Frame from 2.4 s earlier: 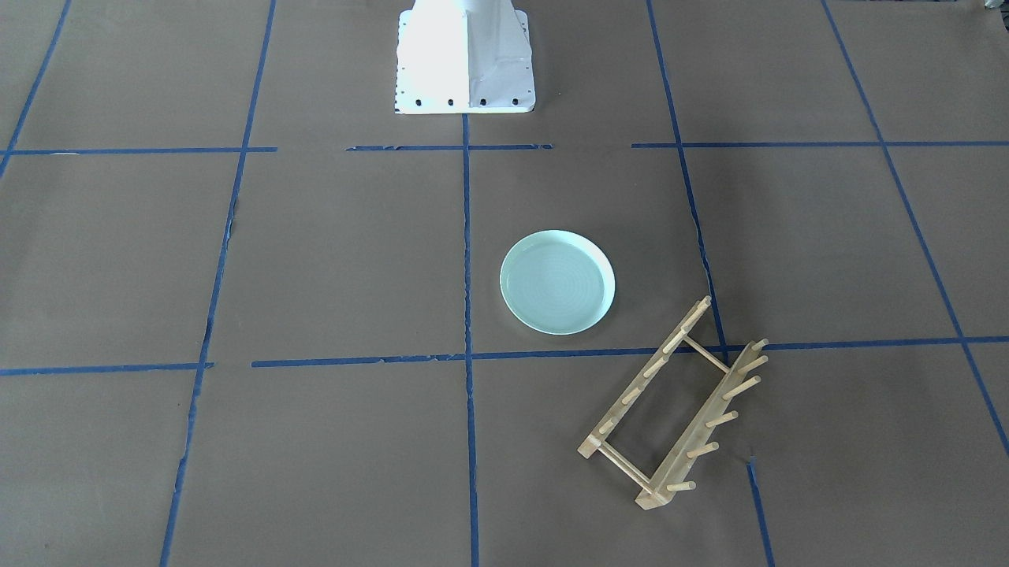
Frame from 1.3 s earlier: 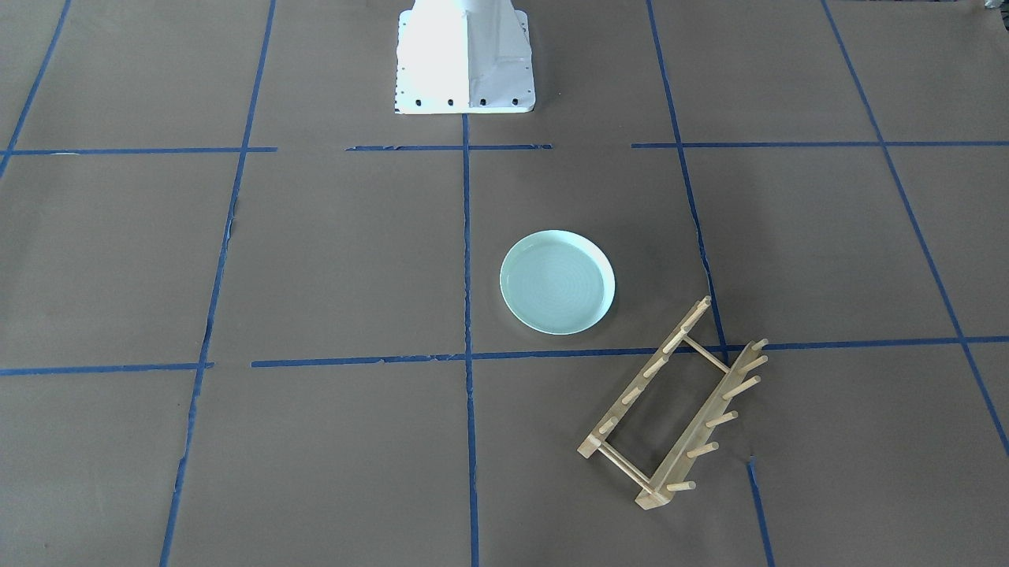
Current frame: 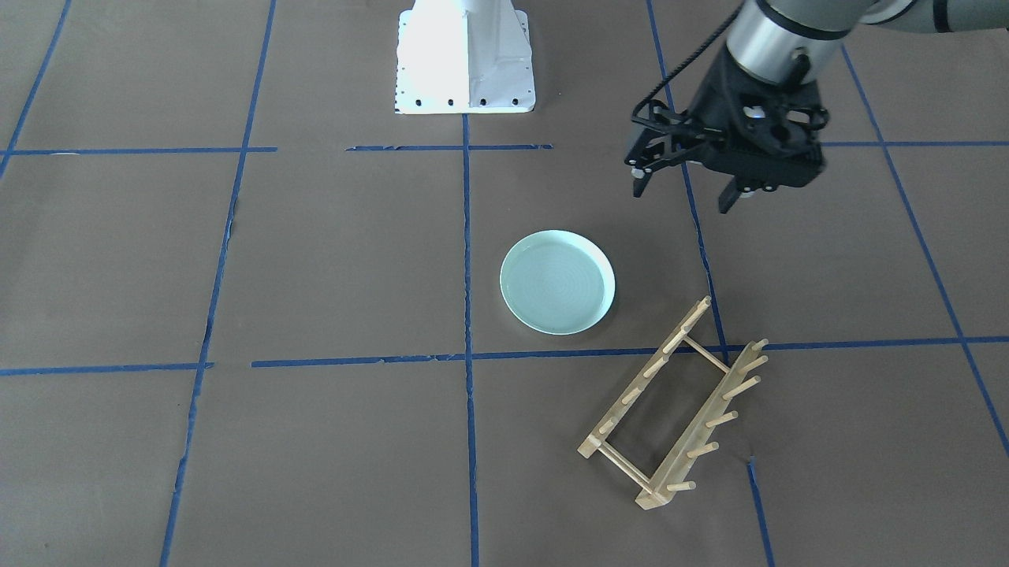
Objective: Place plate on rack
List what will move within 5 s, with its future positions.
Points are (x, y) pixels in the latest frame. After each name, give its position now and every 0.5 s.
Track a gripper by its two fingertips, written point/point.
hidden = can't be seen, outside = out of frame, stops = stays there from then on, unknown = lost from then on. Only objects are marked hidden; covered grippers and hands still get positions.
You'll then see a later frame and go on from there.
light green plate: (557, 282) (557, 282) (557, 282) (557, 282) (557, 282) (559, 268) (563, 249) (567, 230) (614, 217) (668, 206) (722, 195)
robot's left gripper: (714, 207)/(636, 192) (571, 202)/(504, 199) (528, 242)/(471, 245) (529, 270)/(476, 272) (528, 274)/(480, 276) (512, 278)/(494, 278) (502, 274)/(499, 274) (508, 230)/(506, 230) (566, 191)/(564, 191) (630, 185)/(628, 184) (668, 152)/(666, 152)

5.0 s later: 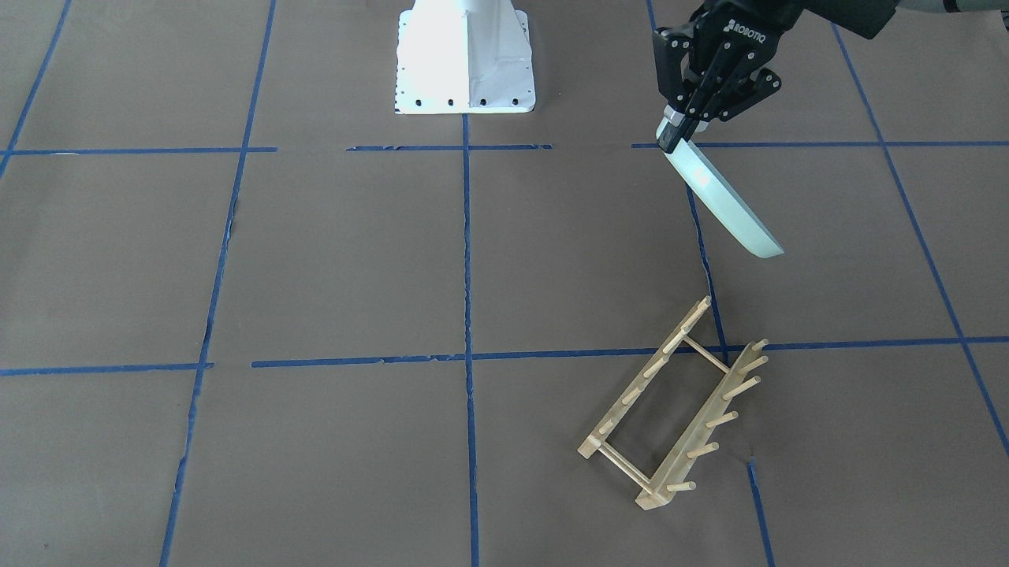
light green plate: (722, 195) (714, 221) (706, 246) (700, 279) (711, 361) (715, 403) (717, 428) (709, 428) (701, 428) (692, 429) (680, 433)
robot's left gripper: (668, 152)/(666, 152) (673, 142)/(671, 141) (667, 178)/(666, 176) (696, 228)/(695, 227) (710, 324)/(710, 323) (723, 388)/(723, 388) (722, 404)/(722, 404) (692, 394)/(692, 394) (693, 403)/(693, 403) (693, 414)/(693, 414) (688, 415)/(688, 415)

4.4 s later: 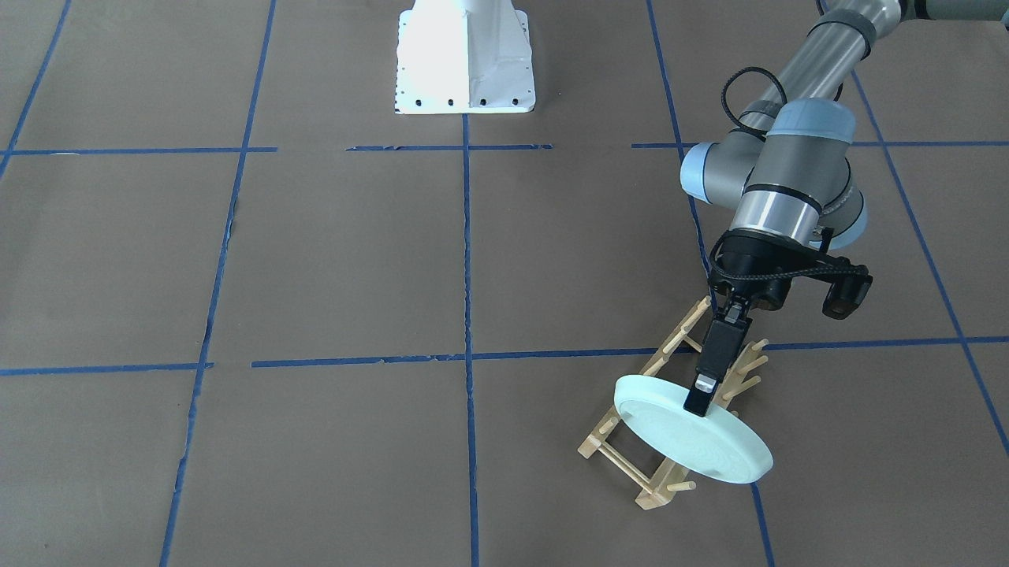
light green plate: (694, 428) (682, 433) (670, 437) stops
robot's left gripper: (694, 414)/(694, 414) (689, 415)/(689, 415) (692, 411)/(687, 410) (696, 403)/(681, 396) (725, 365)/(678, 347) (810, 322)/(740, 301) (957, 322)/(868, 301) outside/(949, 280) outside outside outside

